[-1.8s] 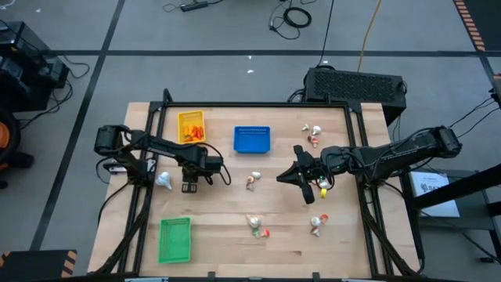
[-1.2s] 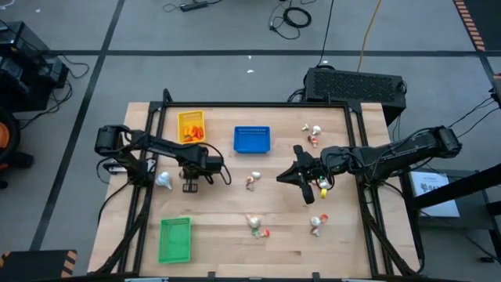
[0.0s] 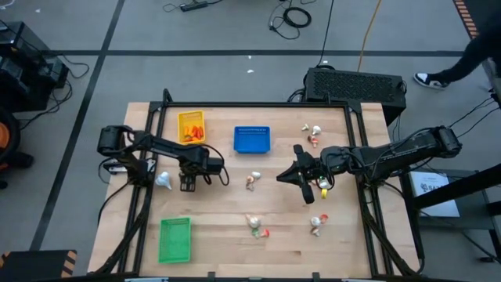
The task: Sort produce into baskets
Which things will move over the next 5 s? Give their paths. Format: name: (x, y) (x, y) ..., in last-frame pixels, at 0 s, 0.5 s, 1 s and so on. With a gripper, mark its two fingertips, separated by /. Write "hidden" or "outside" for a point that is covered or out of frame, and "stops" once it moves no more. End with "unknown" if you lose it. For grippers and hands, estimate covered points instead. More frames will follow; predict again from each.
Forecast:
robot's left gripper: (187, 167)/(186, 176) (185, 169)/(185, 178) (184, 172)/(184, 173) (202, 167)/(202, 168) (245, 146)/(245, 147) (248, 130)/(249, 135) (246, 132)/(247, 139) (242, 178)/(241, 185) (248, 177)/(248, 185) stops
robot's right gripper: (277, 179)/(276, 178) (277, 179)/(276, 178) (277, 179)/(276, 178) (277, 179)/(276, 178) (277, 179)/(276, 178) (277, 179)/(276, 178) (277, 179)/(276, 178) (276, 180)/(276, 179) (272, 175)/(272, 174) (271, 170)/(271, 169) (271, 171)/(271, 170)

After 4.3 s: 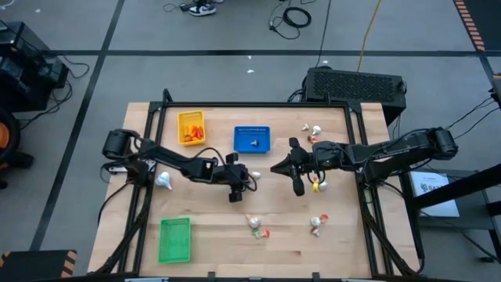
pink-capped mushroom: (250, 179) hidden hidden hidden hidden hidden hidden hidden (246, 147) stops
robot's left gripper: (249, 174)/(250, 181) (249, 174)/(250, 181) (250, 175)/(250, 182) (250, 175)/(250, 180) (248, 168)/(248, 169) (244, 140)/(244, 142) (242, 136)/(243, 139) (241, 133)/(243, 138) (236, 183)/(236, 190) (220, 211)/(218, 218) (252, 223)/(250, 229)

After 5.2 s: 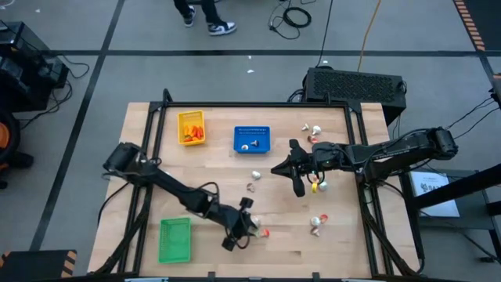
red-capped mushroom: (265, 233) hidden hidden hidden hidden hidden hidden hidden (253, 147) hidden hidden
robot's left gripper: (258, 229)/(255, 235) (270, 234)/(267, 241) (270, 232)/(267, 238) (271, 230)/(266, 238) (273, 230)/(265, 241) (272, 229)/(265, 240) (271, 230)/(266, 237) (272, 222)/(269, 227) (253, 161)/(252, 167) (252, 131)/(252, 135) (250, 131)/(252, 138)
robot's right gripper: (271, 171)/(271, 170) (272, 175)/(272, 175) (275, 188)/(275, 187) (276, 191)/(276, 190) (274, 191)/(274, 190) (274, 188)/(274, 187) (274, 188)/(274, 187) (274, 188)/(274, 187) (274, 188)/(274, 187) (274, 188)/(274, 187) (280, 176)/(280, 175)

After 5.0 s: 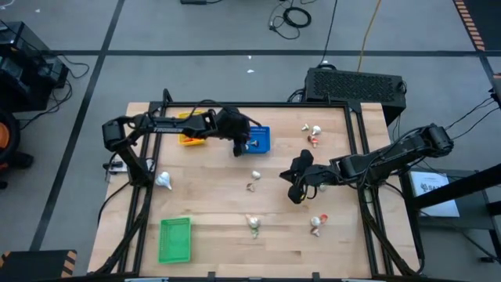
pink-capped mushroom: (245, 146) (257, 147) stops
robot's left gripper: (250, 131)/(252, 138) (252, 129)/(254, 139) (212, 153)/(212, 165) (186, 164)/(187, 175) (180, 185)/(181, 195) (238, 185)/(235, 197) (277, 206)/(274, 217) (311, 225)/(306, 236) (319, 234)/(313, 244) (321, 232)/(316, 242) (319, 230)/(314, 240)
robot's right gripper: (280, 176)/(280, 175) (280, 175)/(280, 175) (281, 178)/(282, 177) (280, 178)/(281, 177) (277, 170)/(277, 169) (284, 169)/(285, 168) (304, 162)/(304, 161) (309, 157)/(309, 156) stops

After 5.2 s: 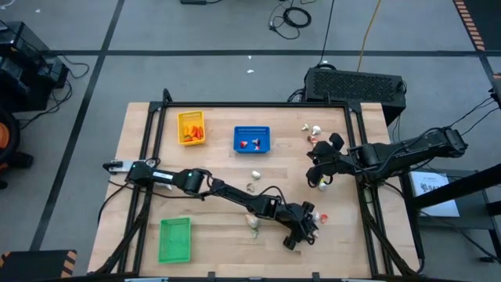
gray-capped mushroom: (315, 233) (314, 233) hidden hidden hidden hidden (250, 146) hidden (250, 146) stops
robot's left gripper: (318, 229)/(313, 240) (317, 230)/(313, 237) (295, 216)/(293, 222) (252, 165)/(250, 171) (247, 131)/(247, 137) (248, 132)/(248, 138) (246, 123)/(248, 134) (285, 136)/(286, 147) (315, 137)/(315, 147) (317, 135)/(318, 146) (313, 137)/(314, 147)
robot's right gripper: (307, 154)/(307, 153) (307, 154)/(307, 153) (307, 155)/(308, 154) (307, 156)/(307, 155) (305, 161)/(305, 160) (303, 164)/(304, 163) (303, 166)/(303, 166) (321, 154)/(321, 154) (322, 151)/(322, 151) (324, 142)/(324, 142) (321, 137)/(321, 137)

